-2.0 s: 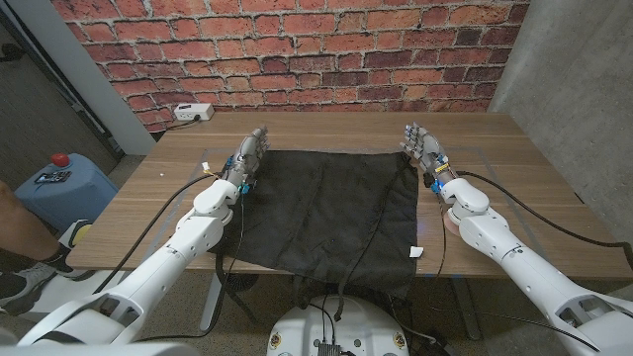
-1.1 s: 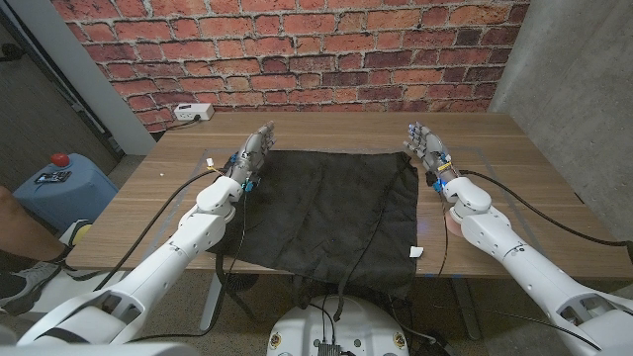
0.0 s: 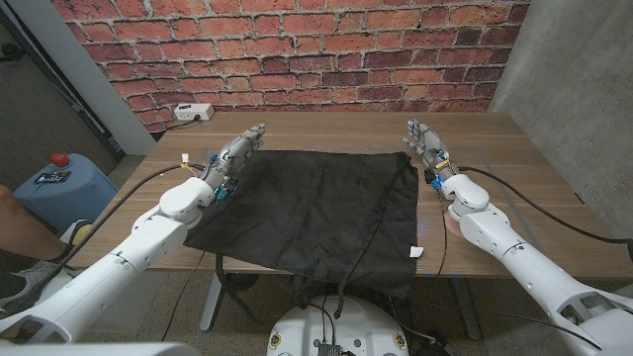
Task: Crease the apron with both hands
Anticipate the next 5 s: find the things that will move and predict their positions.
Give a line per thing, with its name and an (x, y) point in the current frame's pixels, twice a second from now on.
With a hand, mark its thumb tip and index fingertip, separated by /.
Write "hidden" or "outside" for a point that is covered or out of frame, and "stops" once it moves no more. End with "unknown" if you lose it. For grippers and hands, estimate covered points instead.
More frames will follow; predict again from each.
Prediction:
left robot hand: (262, 142)/(265, 125) (257, 143)/(262, 127) (259, 145)/(260, 133) (255, 155)/(256, 143) (252, 167)/(253, 152) (252, 181)/(254, 163) (250, 197)/(252, 174) (249, 205)/(251, 183) (248, 213)/(251, 192) (245, 218)/(249, 198) (240, 220)/(245, 200)

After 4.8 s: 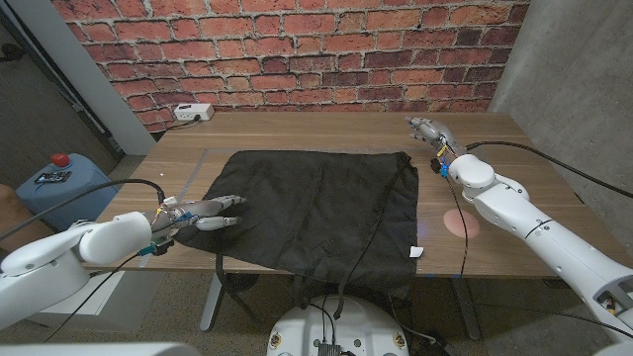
right robot hand: (410, 135)/(405, 118) (410, 136)/(405, 118) (411, 136)/(406, 118) (412, 135)/(407, 118) (413, 134)/(408, 117) (413, 134)/(408, 117) (413, 134)/(408, 117) (414, 134)/(404, 120) (411, 132)/(401, 123) (406, 130)/(398, 127) (403, 130)/(397, 133)

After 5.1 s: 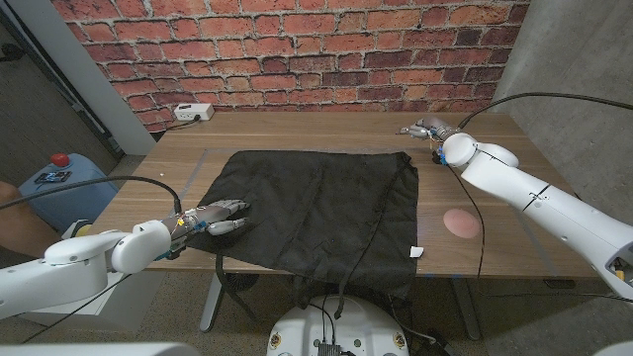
right robot hand: (403, 131)/(397, 133) (404, 134)/(398, 138) (405, 140)/(401, 144) (405, 144)/(401, 149) (404, 148)/(400, 153) (399, 151)/(395, 156) (397, 153)/(394, 159) (399, 155)/(398, 160) stops

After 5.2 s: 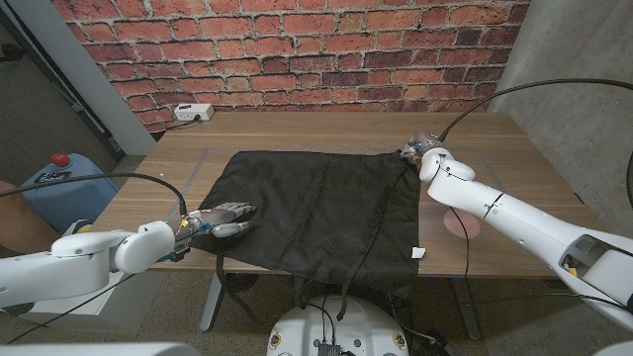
right robot hand: (401, 153)/(401, 157) (397, 151)/(398, 154) (393, 148)/(395, 150) (389, 145)/(392, 147) (386, 141)/(388, 142) (382, 137)/(384, 138) (376, 134)/(379, 135) (369, 132)/(372, 131) (364, 128)/(365, 127) (357, 125)/(358, 122) (348, 122)/(350, 120)

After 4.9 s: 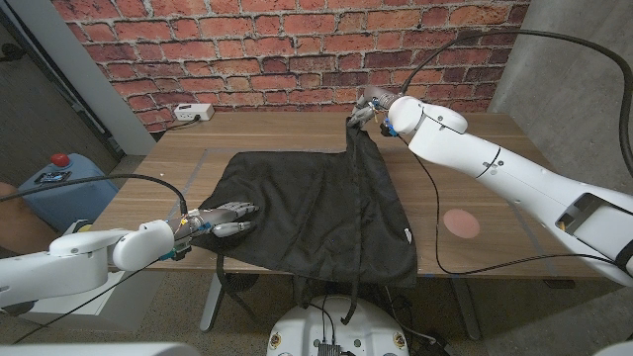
black apron: (309, 213) (307, 212) (305, 211) (304, 210) (303, 209) (301, 208) (297, 207) (295, 207) (292, 207) stops
right robot hand: (349, 123)/(351, 121) (341, 120)/(343, 118) (333, 118)/(335, 115) (326, 116)/(326, 112) (318, 115)/(318, 111) (310, 113)/(311, 109) (303, 111)/(304, 107) (296, 114)/(296, 110) (286, 119)/(287, 115) (278, 124)/(278, 120) (270, 129)/(270, 125)

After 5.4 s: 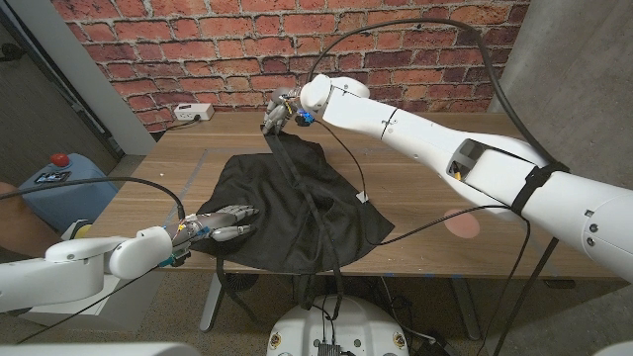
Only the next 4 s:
right robot hand: (264, 133)/(263, 129) (257, 138)/(256, 134) (250, 144)/(248, 140) (248, 151)/(246, 147) (246, 157)/(243, 153) (247, 157)/(243, 153) (246, 155)/(239, 153) (257, 155)/(249, 153) (259, 146)/(251, 145)

